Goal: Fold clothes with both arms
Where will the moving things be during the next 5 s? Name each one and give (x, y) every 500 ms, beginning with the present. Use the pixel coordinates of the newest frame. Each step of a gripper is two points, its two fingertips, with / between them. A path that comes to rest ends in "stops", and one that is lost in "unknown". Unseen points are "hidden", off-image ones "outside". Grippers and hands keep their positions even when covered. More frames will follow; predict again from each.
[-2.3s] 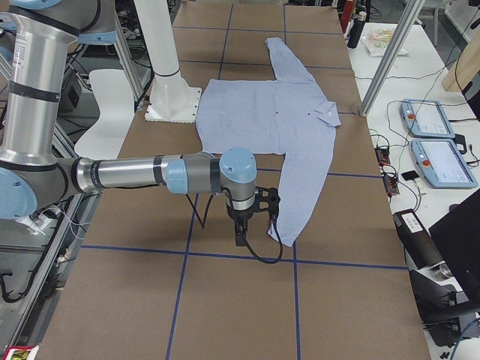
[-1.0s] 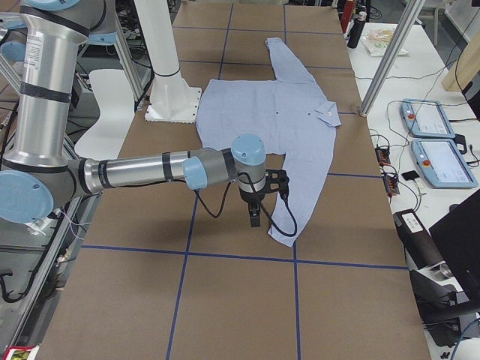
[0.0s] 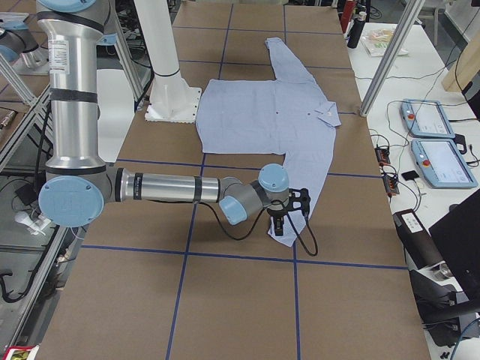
light blue shirt: (275, 129) (275, 129) (275, 129) (275, 129) (275, 129) (275, 129) (274, 128) (273, 123) (272, 119) (270, 115) (269, 111)
robot's right gripper: (279, 210)/(280, 231) (282, 212)/(281, 230) (281, 219)/(279, 235) (279, 222)/(277, 237) (277, 221)/(274, 237) (276, 222)/(273, 236) (277, 223)/(276, 226) (290, 199)/(290, 200) (306, 153)/(306, 154) (307, 121)/(306, 121) (308, 96)/(308, 96)

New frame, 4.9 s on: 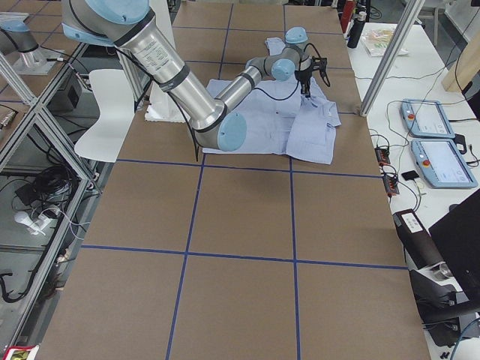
robot's right gripper: (308, 98)/(308, 98) (301, 86)/(301, 87) (289, 87)/(289, 88) (286, 82)/(286, 88) (292, 77)/(292, 88) (299, 86)/(300, 100) (296, 92)/(295, 106) (293, 95)/(290, 108) (291, 93)/(289, 105) (291, 78)/(289, 88) (291, 66)/(289, 78)

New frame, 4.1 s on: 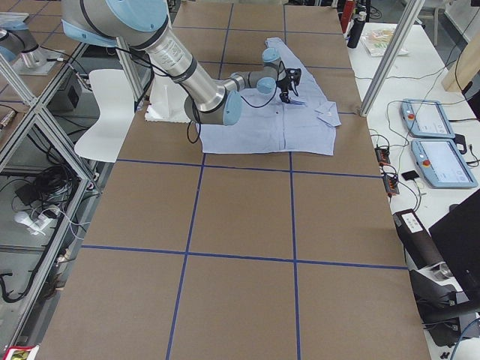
robot's left gripper: outside outside outside outside/(279, 1) (281, 14)/(278, 19) (276, 27)/(274, 33) (272, 36)/(271, 41) (270, 39)/(269, 43) (270, 41)/(270, 44) (270, 42)/(270, 42) (273, 41)/(273, 42)
robot's right gripper: (291, 91)/(288, 103) (290, 74)/(288, 84) (293, 65)/(291, 77) (311, 71)/(311, 83) (322, 109)/(327, 124) (319, 130)/(326, 147) stops

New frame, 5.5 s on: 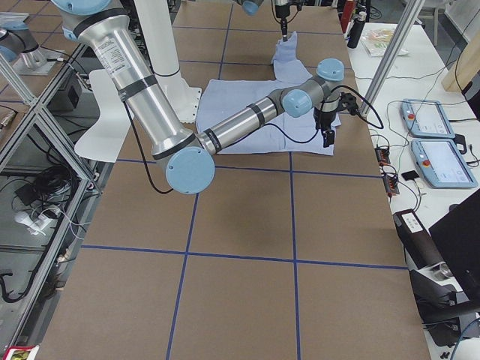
robot's left gripper: (284, 43)/(284, 43) (285, 62)/(286, 62) (292, 77)/(292, 77) (287, 92)/(287, 92) (278, 107)/(278, 108) (268, 116)/(270, 118) (265, 112)/(268, 119) (263, 104)/(264, 111) (252, 81)/(251, 87) (241, 69)/(239, 75) (224, 70)/(223, 76)
robot's right gripper: (318, 130)/(325, 146) (318, 131)/(325, 147) (318, 130)/(325, 147) (317, 130)/(325, 147) (316, 130)/(324, 147) (315, 130)/(322, 147) (314, 129)/(320, 146) (296, 121)/(298, 136) (261, 122)/(261, 137) (233, 127)/(231, 142) (226, 131)/(223, 147)

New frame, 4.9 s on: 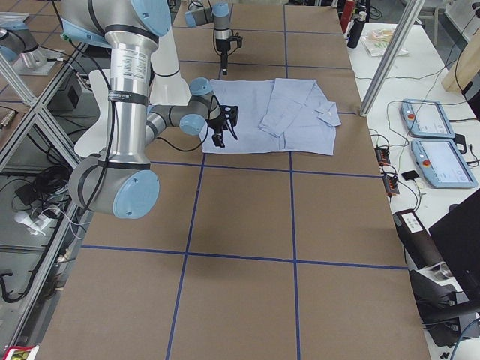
robot's left gripper: (226, 69)/(225, 76) (213, 74)/(212, 80) (210, 76)/(209, 82) (210, 77)/(210, 83) (211, 79)/(211, 83) stops

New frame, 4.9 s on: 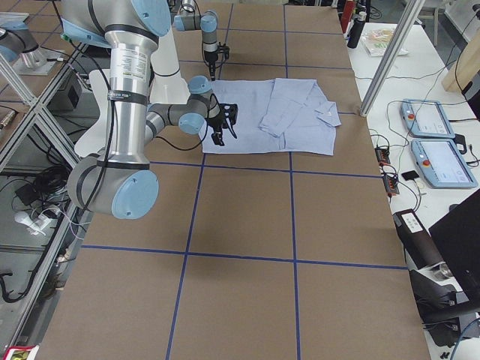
robot's right gripper: (226, 129)/(223, 145) (226, 129)/(223, 145) (226, 129)/(223, 145) (226, 129)/(223, 145) (225, 131)/(222, 147) (223, 136)/(219, 152) (216, 143)/(211, 156) (210, 147)/(207, 153) stops

